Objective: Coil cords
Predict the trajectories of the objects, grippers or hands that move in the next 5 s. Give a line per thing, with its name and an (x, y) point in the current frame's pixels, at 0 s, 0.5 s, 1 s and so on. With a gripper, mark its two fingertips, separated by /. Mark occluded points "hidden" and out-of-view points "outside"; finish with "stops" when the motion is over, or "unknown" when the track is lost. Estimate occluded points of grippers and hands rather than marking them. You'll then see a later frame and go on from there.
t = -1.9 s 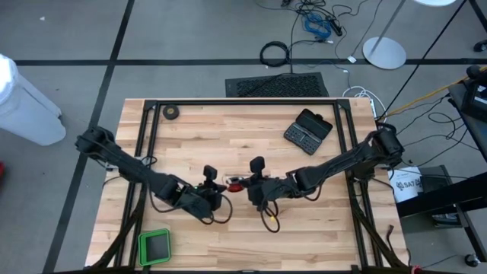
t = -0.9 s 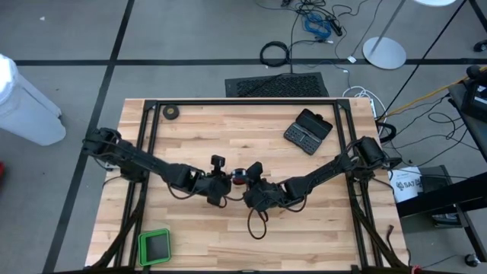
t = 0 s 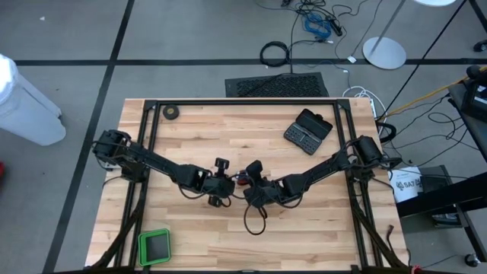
robot's left gripper: (230, 180)/(230, 180) (232, 181)/(232, 181) (231, 180)/(231, 182) (226, 176)/(225, 183) (215, 168)/(216, 175) (218, 166)/(218, 167) (212, 164)/(212, 164) (205, 163)/(205, 163) (202, 159)/(202, 159) (199, 158)/(199, 158) (194, 162)/(194, 162)
robot's right gripper: (244, 178)/(244, 178) (246, 179)/(246, 178) (246, 181)/(244, 176) (251, 181)/(250, 174) (261, 179)/(261, 174) (273, 171)/(273, 170) (285, 168)/(285, 168) (290, 171)/(290, 171) (292, 169)/(292, 169) (293, 166)/(293, 166) (295, 164)/(295, 164)

